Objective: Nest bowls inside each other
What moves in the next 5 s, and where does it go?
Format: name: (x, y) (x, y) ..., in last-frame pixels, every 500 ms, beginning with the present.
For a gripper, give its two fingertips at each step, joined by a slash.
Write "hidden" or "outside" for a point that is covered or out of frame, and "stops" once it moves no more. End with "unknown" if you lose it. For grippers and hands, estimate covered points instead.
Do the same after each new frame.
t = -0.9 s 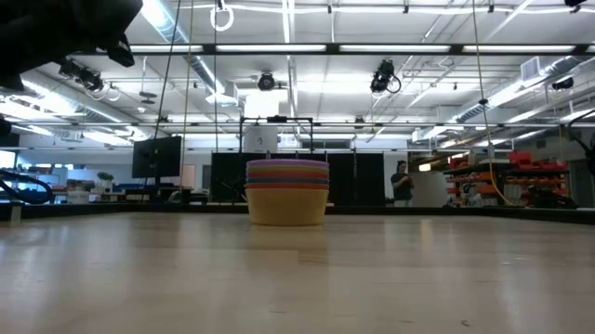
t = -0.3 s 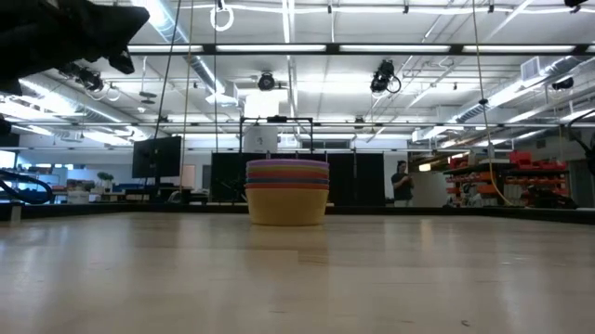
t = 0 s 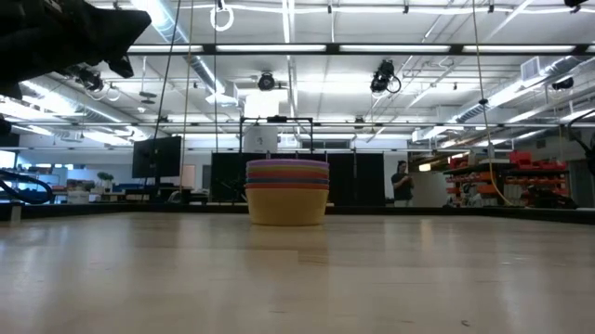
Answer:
robot's left gripper: (149, 17)/(147, 15) (149, 23)/(148, 21) (157, 48)/(156, 46) (152, 68)/(150, 66) (152, 75)/(150, 74) (152, 78)/(150, 77) (152, 72)/(150, 71) stops

